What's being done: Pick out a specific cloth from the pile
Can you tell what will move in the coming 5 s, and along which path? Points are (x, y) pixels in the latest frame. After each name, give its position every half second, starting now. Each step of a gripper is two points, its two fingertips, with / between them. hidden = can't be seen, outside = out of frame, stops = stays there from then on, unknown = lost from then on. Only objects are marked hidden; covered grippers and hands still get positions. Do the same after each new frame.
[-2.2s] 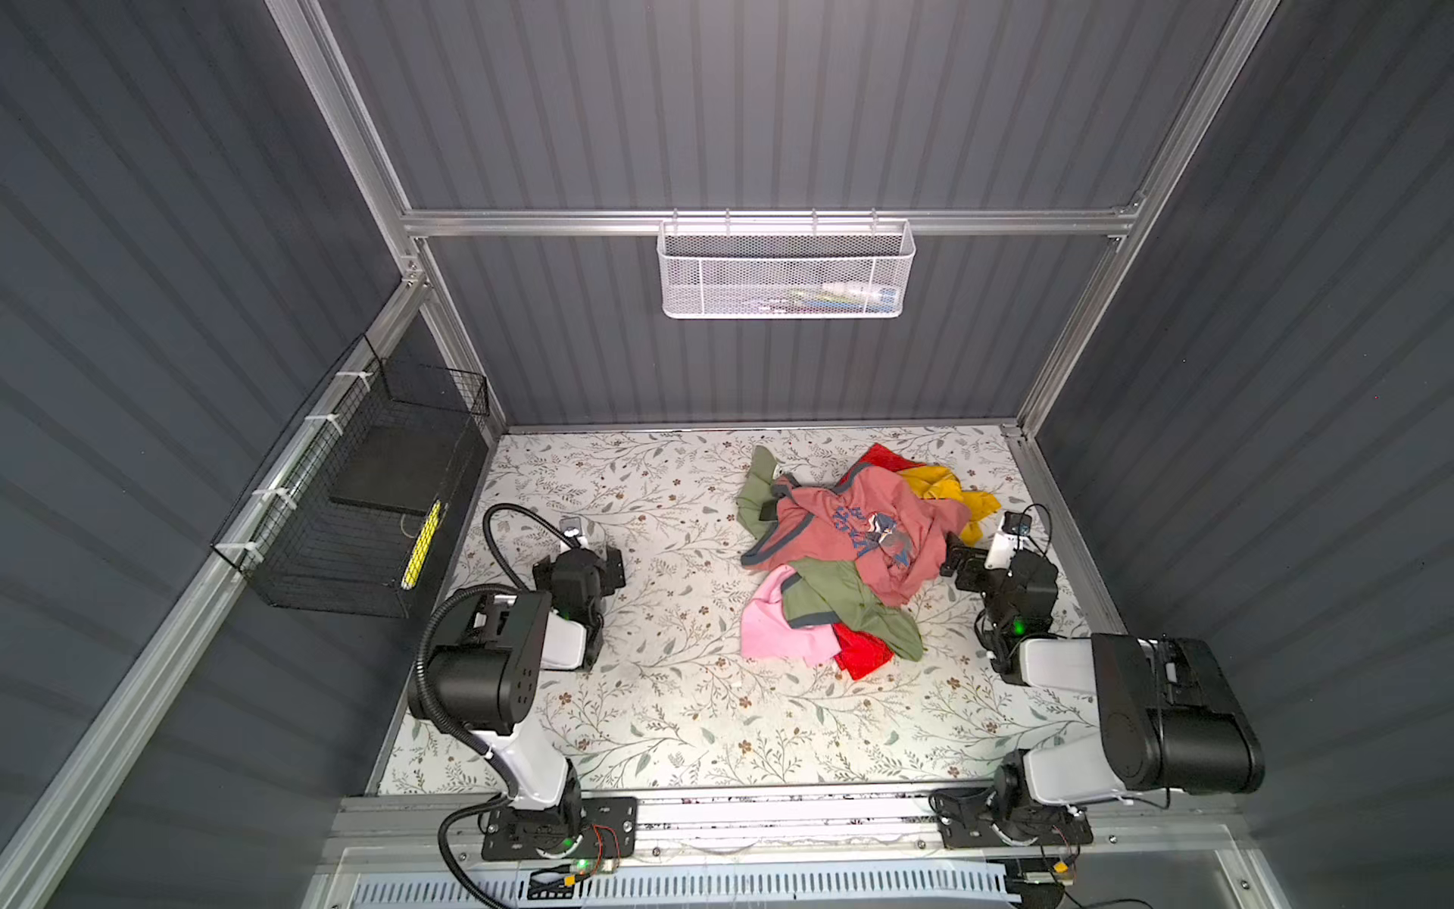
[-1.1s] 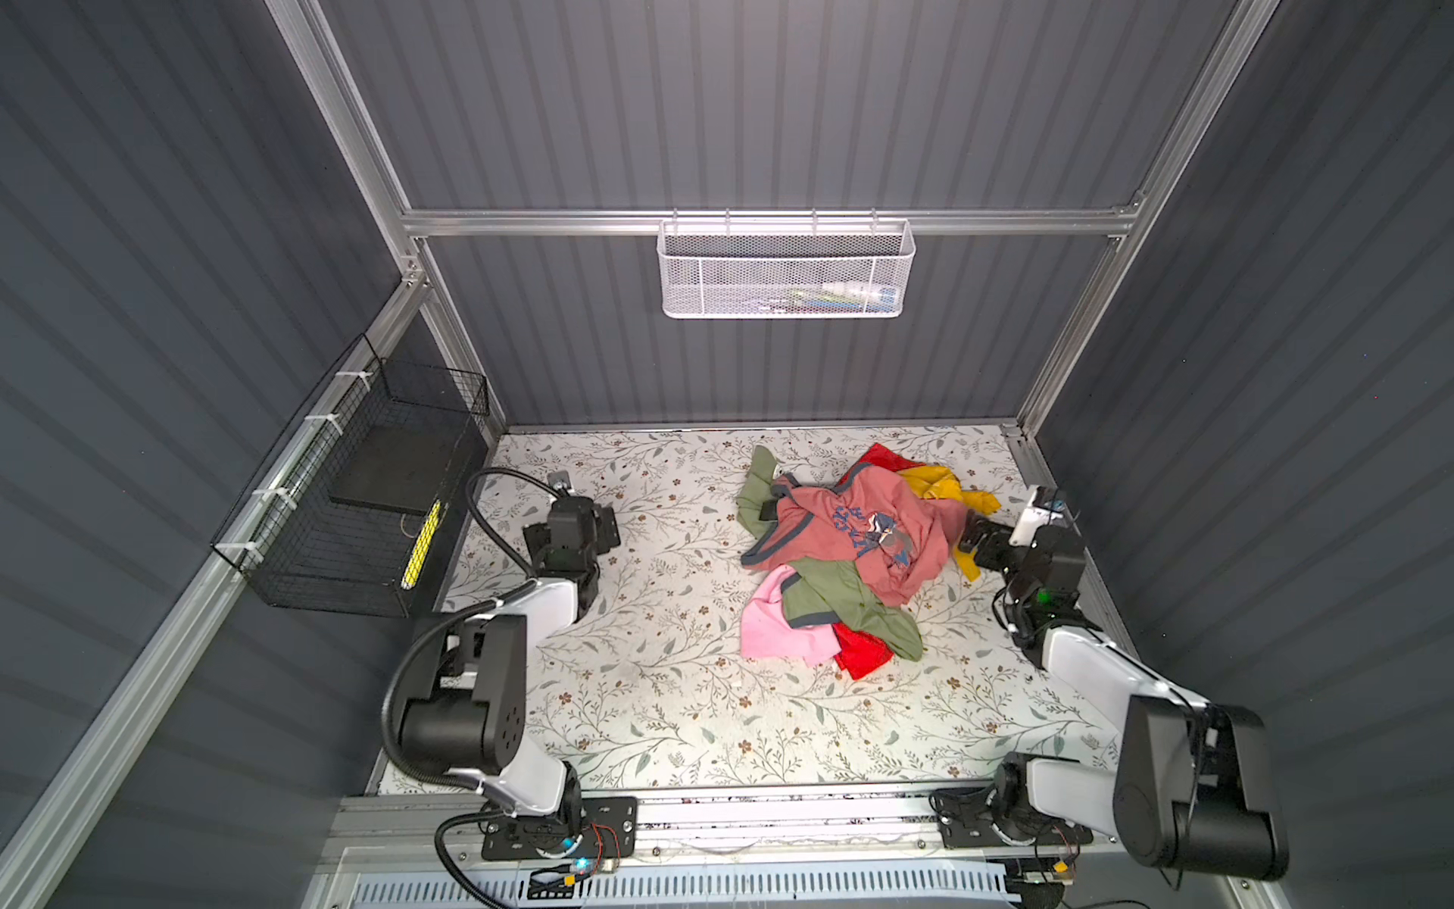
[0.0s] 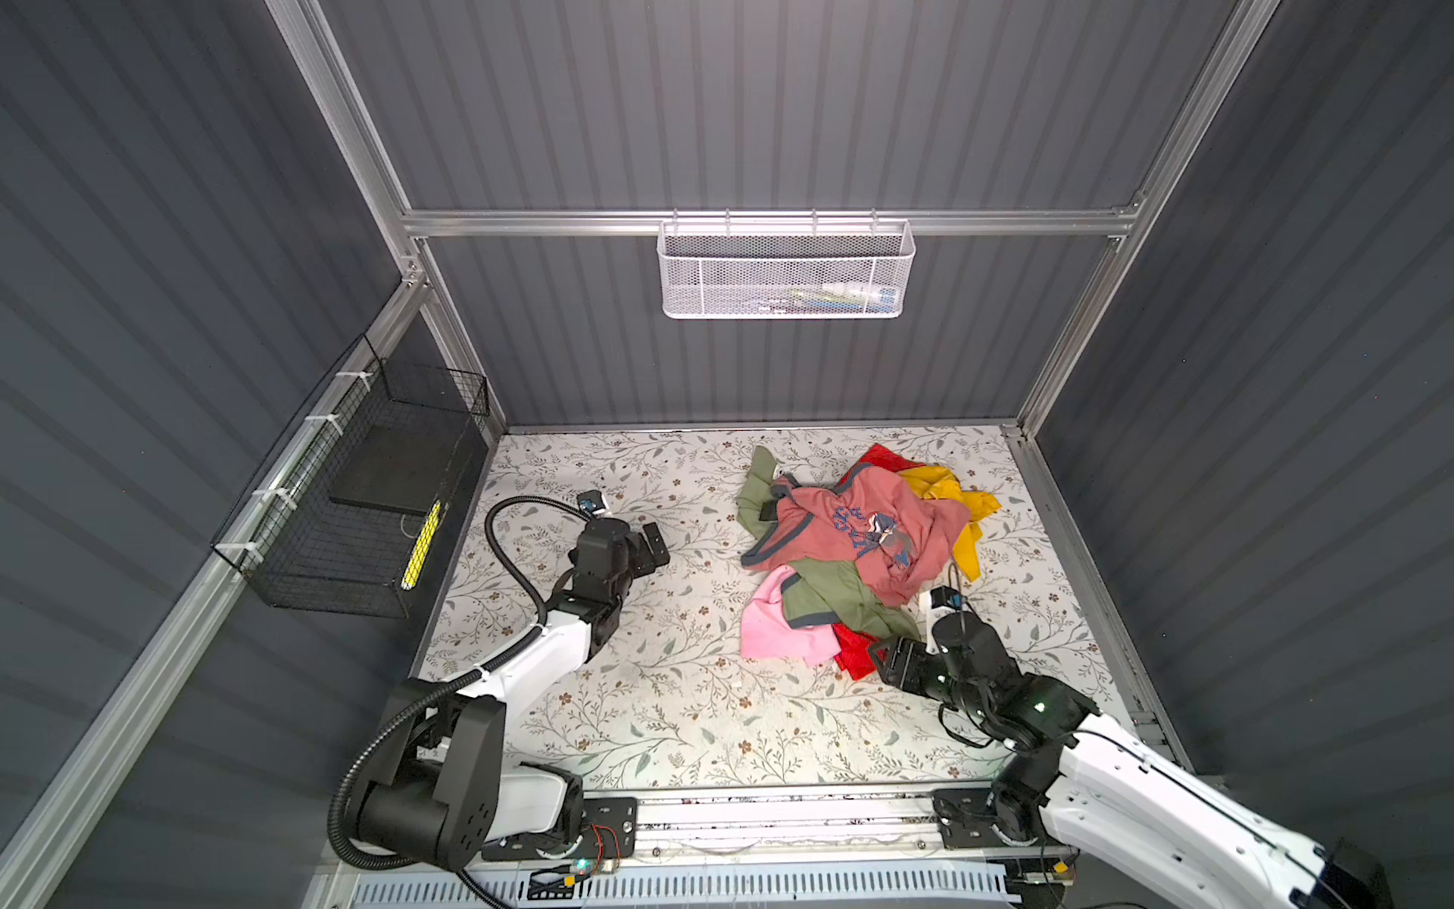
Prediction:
light pink cloth: (788, 620) (788, 620) (788, 620) (788, 620) (792, 622) (806, 625) stops
olive green cloth: (825, 573) (825, 573) (825, 573) (825, 572) (822, 565) (816, 548) (811, 535) stops
dusty rose printed shirt: (866, 529) (866, 529) (866, 529) (866, 529) (866, 527) (862, 520) (856, 510) (861, 503) (866, 500) (873, 500) (879, 503)
robot's left gripper: (604, 544)/(656, 527) (600, 546)/(652, 528) (597, 550)/(650, 532) (593, 548)/(647, 530) (593, 553)/(647, 537) (652, 544)/(707, 548) (762, 517)/(810, 542) (823, 539)/(865, 571) (858, 545)/(893, 571) (872, 549)/(873, 550) (873, 541)/(874, 541)
robot's right gripper: (867, 643)/(896, 651) (837, 659)/(870, 661) (841, 648)/(869, 650) (849, 648)/(863, 650) (860, 602)/(860, 602) (872, 561)/(873, 561) (867, 533)/(868, 533) (873, 526)/(873, 526) (873, 527)/(873, 527) (878, 525)/(888, 526) (908, 536)/(939, 547)

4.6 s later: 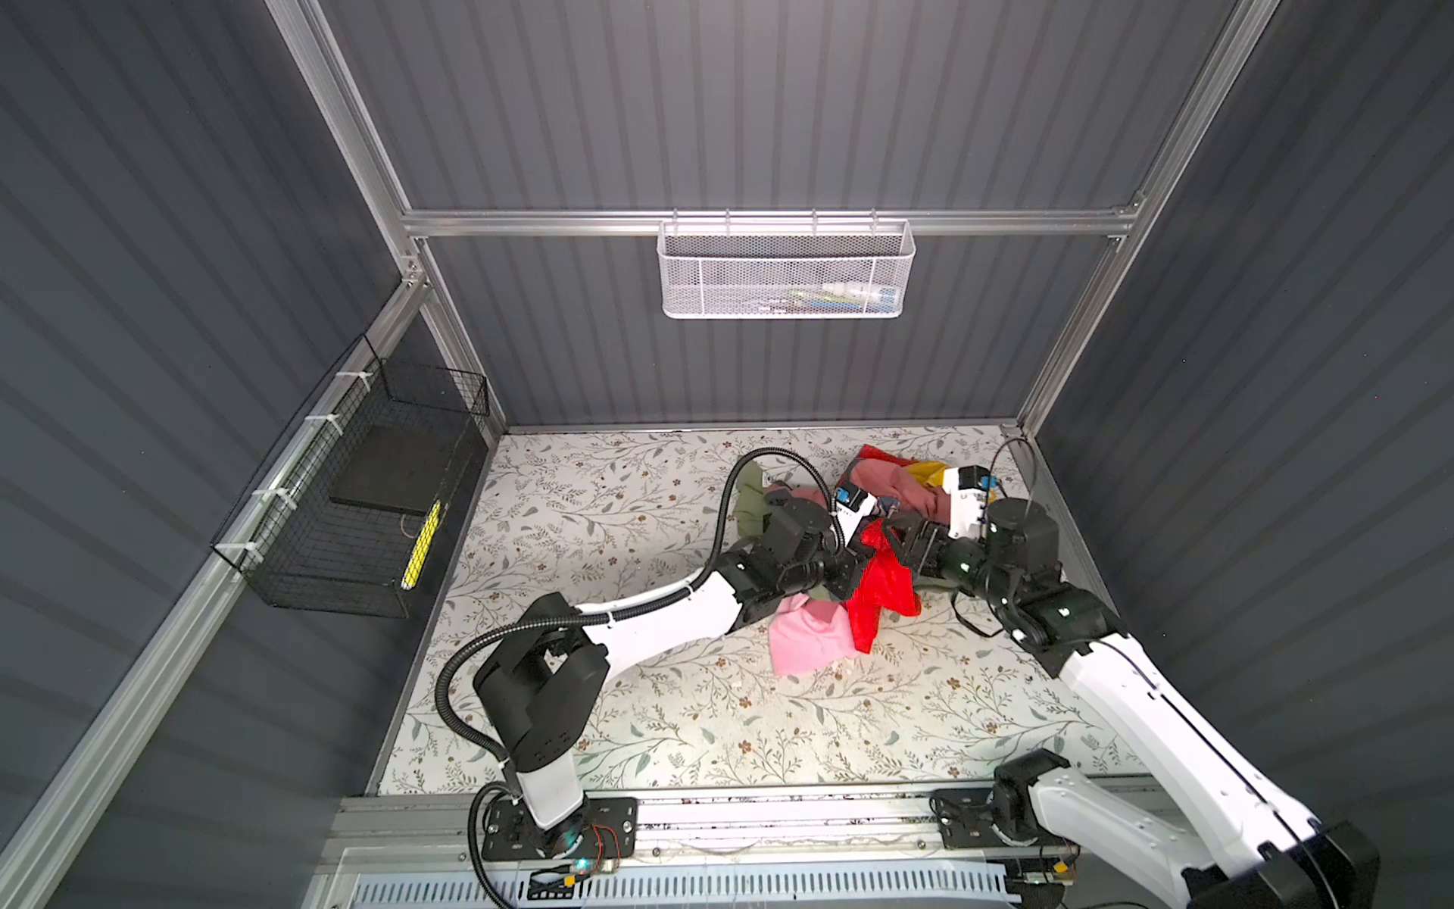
red cloth: (881, 564) (880, 560) (879, 559) (879, 551) (890, 531) (895, 516) stops
light pink cloth: (813, 629) (815, 624) (814, 615) (813, 605) (821, 599) (824, 600) (823, 602) (822, 606) (820, 614) (820, 621) (829, 627)
olive green cloth: (811, 527) (808, 526) (804, 523) (794, 524) (782, 536) (777, 542) (777, 544) stops
dusty rose printed shirt: (875, 500) (880, 503) (881, 504) (881, 506) (874, 514) (866, 520) (859, 523) stops
robot's left gripper: (871, 549)/(872, 550) (874, 537)/(875, 537) (872, 538)/(873, 538) (875, 516)/(876, 516) (881, 480)/(882, 481) (894, 461)/(895, 462) (899, 425)/(900, 425) (906, 429)/(907, 430) (909, 442)/(910, 442) (870, 451)/(891, 455) (813, 449)/(863, 461)
robot's right gripper: (882, 521)/(905, 524) (907, 544)/(936, 557) (894, 547)/(916, 563) (897, 541)/(920, 559) (906, 534)/(932, 555) (917, 535)/(952, 553) (929, 554)/(973, 558) (906, 567)/(946, 549) (880, 529)/(905, 520) (888, 518)/(890, 517) (895, 503)/(897, 502)

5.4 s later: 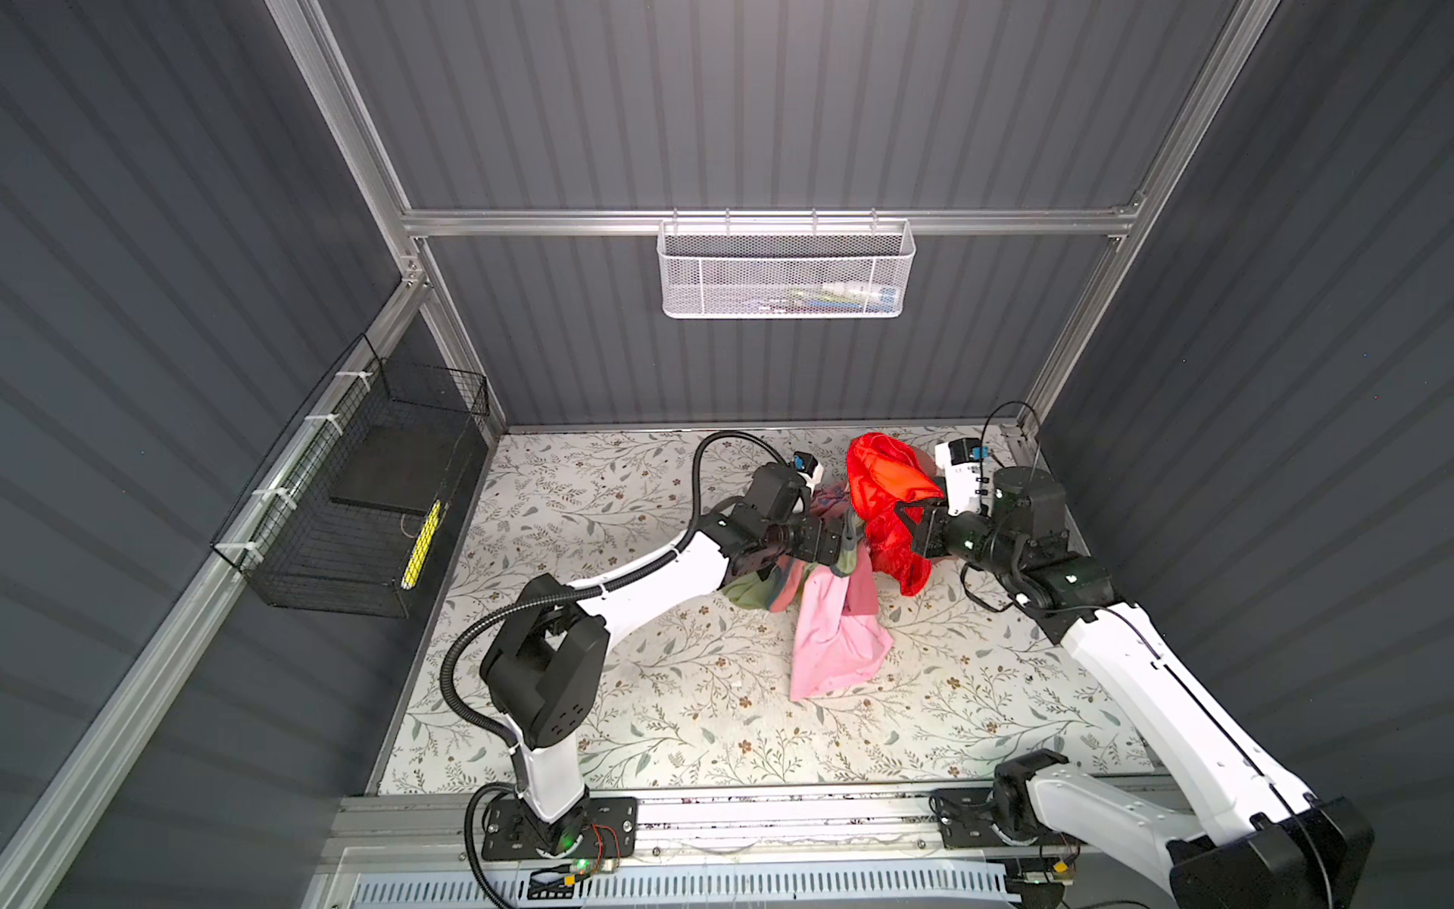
red cloth: (895, 507) (911, 493) (935, 476) (927, 467) (913, 456) (907, 454) (896, 476) (893, 502) (892, 509) stops
olive green cloth: (788, 561) (797, 554) (809, 524) (810, 514) (807, 514) (805, 514) (801, 518) stops
dusty rose printed shirt: (861, 532) (870, 529) (889, 521) (904, 517) (913, 518) (919, 525) stops
mustard yellow cloth: hidden hidden (916, 554) (928, 554) (942, 553) stops
robot's left gripper: (797, 520)/(846, 535) (804, 526)/(851, 541) (804, 530)/(849, 546) (796, 532)/(842, 548) (795, 533)/(840, 549) (795, 533)/(840, 550) (782, 520)/(832, 540) (752, 505)/(805, 526) (768, 545)/(824, 576) (850, 540)/(897, 578) (862, 528)/(865, 529)
robot's right gripper: (896, 501)/(898, 501) (900, 489)/(901, 489) (916, 468)/(917, 468) (915, 460)/(916, 459) (894, 431)/(895, 431) (920, 363)/(921, 362) (911, 413)/(913, 413) (933, 433)/(934, 433) (931, 439)/(932, 439) (936, 437)/(938, 437) (960, 446)/(963, 446)

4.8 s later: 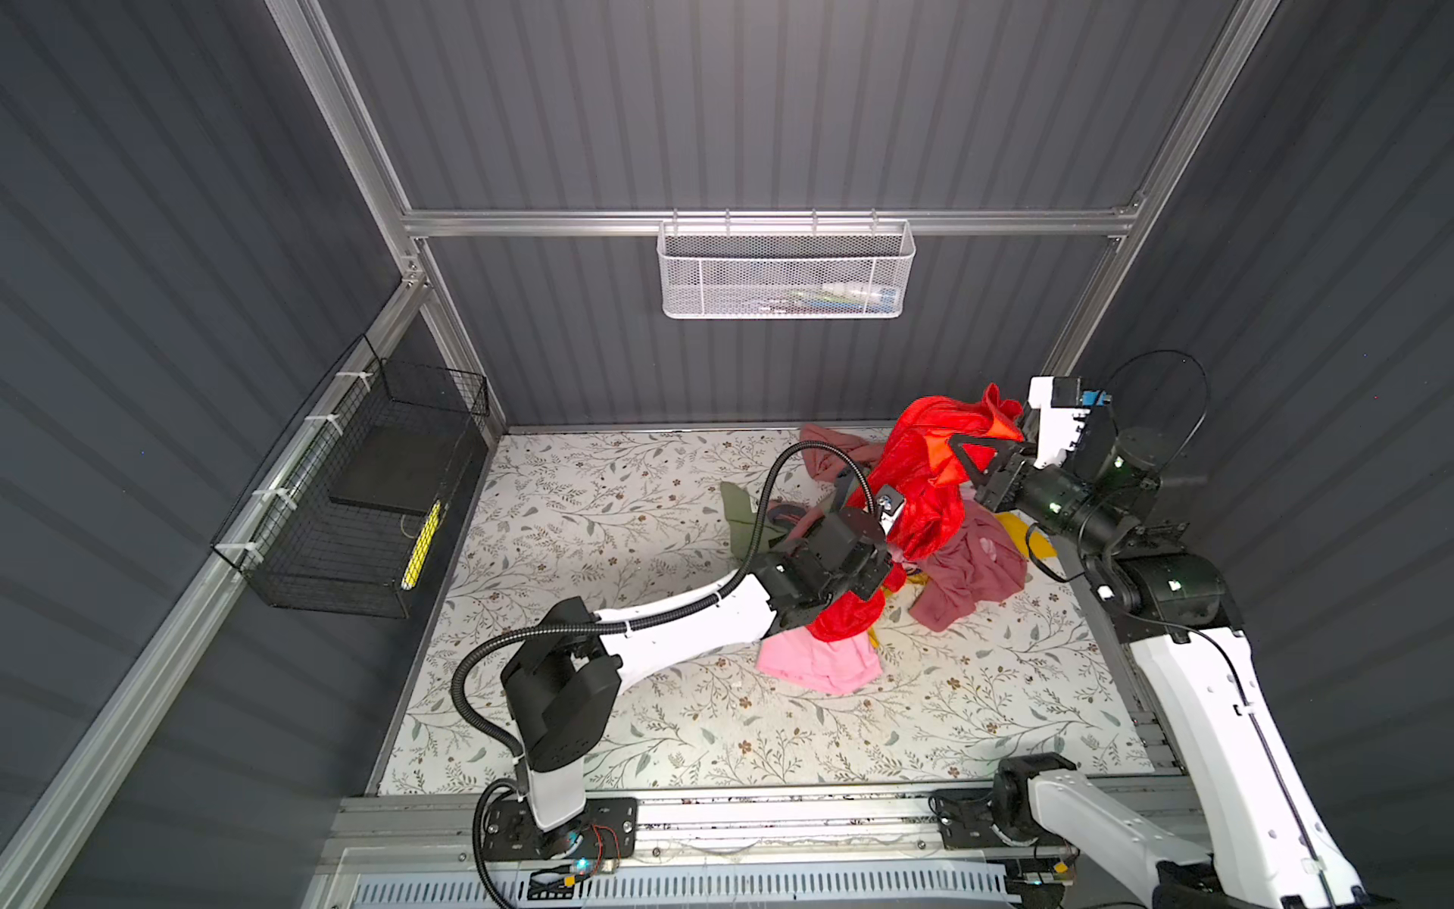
red cloth: (904, 504) (902, 523) (845, 518) (741, 504) (688, 507) (639, 516) (605, 523) (633, 527) (635, 531) (625, 541) (625, 548)
robot's left gripper: (870, 536)/(877, 541) (853, 497)/(855, 499) (817, 444)/(820, 445) (706, 413)/(709, 414) (601, 415)/(604, 416) (567, 433)/(570, 434) (532, 431)/(535, 431) (598, 453)/(601, 454) (574, 481)/(576, 481) (583, 518)/(585, 518) (576, 548)/(615, 544)
robot's right gripper: (951, 438)/(952, 438) (950, 469)/(972, 471) (927, 516)/(971, 523) (919, 551)/(960, 556) (920, 561)/(960, 567) stops

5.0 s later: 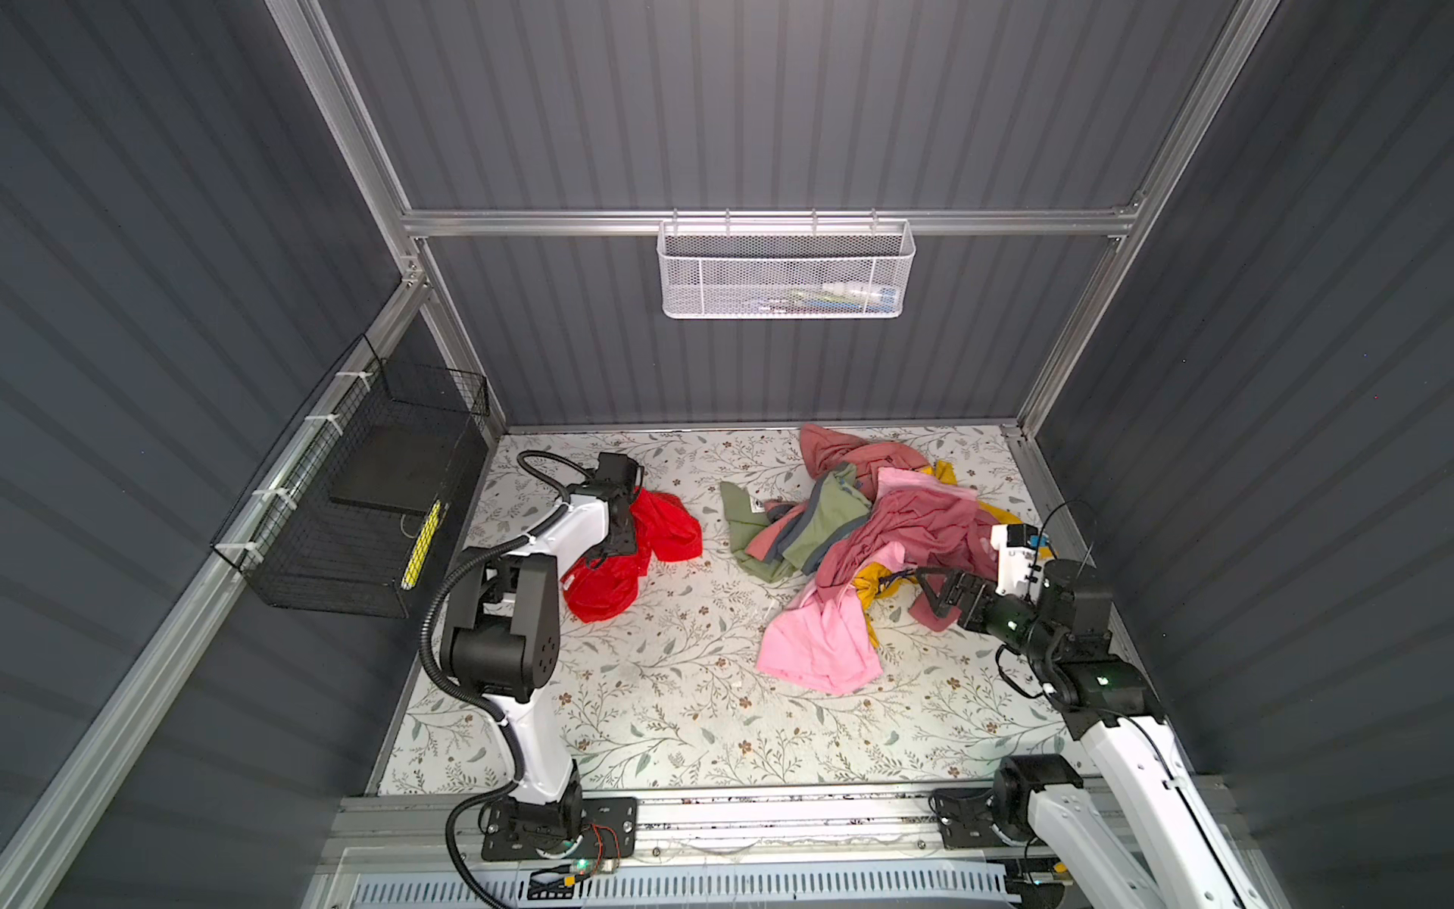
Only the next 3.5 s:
red cloth: (625, 548) (618, 548) (616, 546) (612, 538) (608, 530) stops
robot's left gripper: (576, 548)/(615, 544) (585, 526)/(642, 528) (619, 539)/(669, 547) (600, 530)/(632, 531) (602, 531)/(654, 533) (580, 549)/(636, 547) (552, 576)/(607, 568) (555, 555)/(609, 548)
robot's right gripper: (919, 568)/(959, 576) (918, 570)/(958, 577) (918, 572)/(959, 579) (935, 569)/(985, 575) (942, 562)/(997, 563) (941, 559)/(997, 560) (949, 534)/(1003, 538) (948, 533)/(1002, 537)

